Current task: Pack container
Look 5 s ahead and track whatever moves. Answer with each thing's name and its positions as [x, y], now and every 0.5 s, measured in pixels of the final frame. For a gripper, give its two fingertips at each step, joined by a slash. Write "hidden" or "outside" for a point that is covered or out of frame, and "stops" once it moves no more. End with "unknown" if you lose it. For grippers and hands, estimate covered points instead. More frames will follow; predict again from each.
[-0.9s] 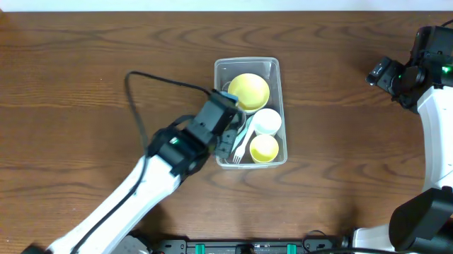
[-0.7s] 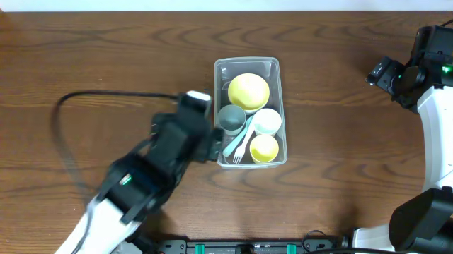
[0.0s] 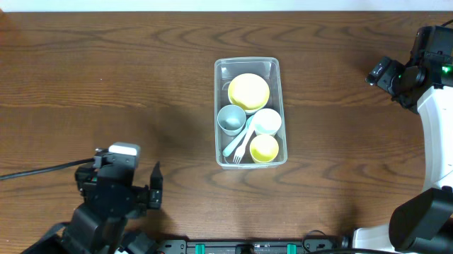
robot's left gripper: [114, 154]/[160, 162] [73, 177]/[123, 178] [77, 156]/[124, 150] [120, 137]/[158, 137] [129, 141]/[165, 142] stops
robot's right gripper: [376, 78]/[409, 98] [376, 78]/[409, 98] [376, 77]/[409, 98] [376, 77]/[409, 98] [376, 77]/[409, 98] [376, 78]/[409, 98] [376, 78]/[409, 98] [375, 77]/[409, 98] [325, 79]/[365, 89] [350, 99]/[393, 109] [348, 121]/[387, 126]

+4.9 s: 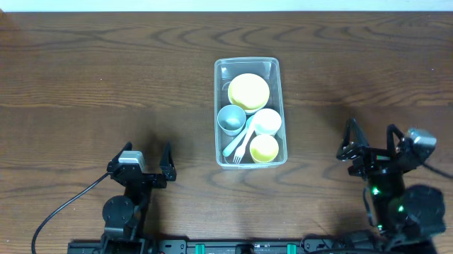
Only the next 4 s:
robot's right gripper: [351, 120]/[389, 126] [334, 134]/[370, 136] [331, 138]/[366, 141] [326, 142]/[363, 141] stops

